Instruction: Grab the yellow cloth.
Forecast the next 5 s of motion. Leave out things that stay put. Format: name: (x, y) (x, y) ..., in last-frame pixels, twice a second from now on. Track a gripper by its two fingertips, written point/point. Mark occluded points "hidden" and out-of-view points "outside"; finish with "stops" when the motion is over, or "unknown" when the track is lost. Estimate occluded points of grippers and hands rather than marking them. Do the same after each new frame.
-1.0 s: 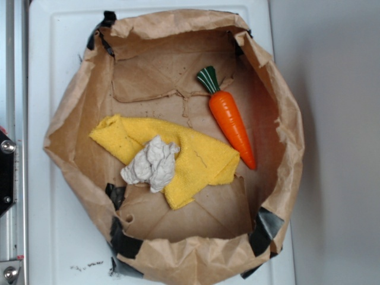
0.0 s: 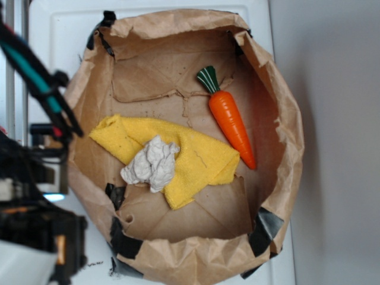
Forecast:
yellow cloth: (171, 156) (171, 156) (171, 156) (171, 156) (171, 156) (171, 156) (168, 157) (160, 159) (152, 162) (174, 171) (199, 167)
crumpled white paper: (151, 164) (151, 164) (151, 164) (151, 164) (151, 164) hidden hidden hidden hidden hidden (120, 172)
black robot gripper: outside outside outside (181, 114)/(181, 185) (178, 119)/(181, 187) (200, 125)/(202, 189) (202, 136)/(202, 189) (174, 151)/(174, 185) (145, 166)/(145, 181) (171, 159)/(171, 175) (205, 145)/(205, 163)

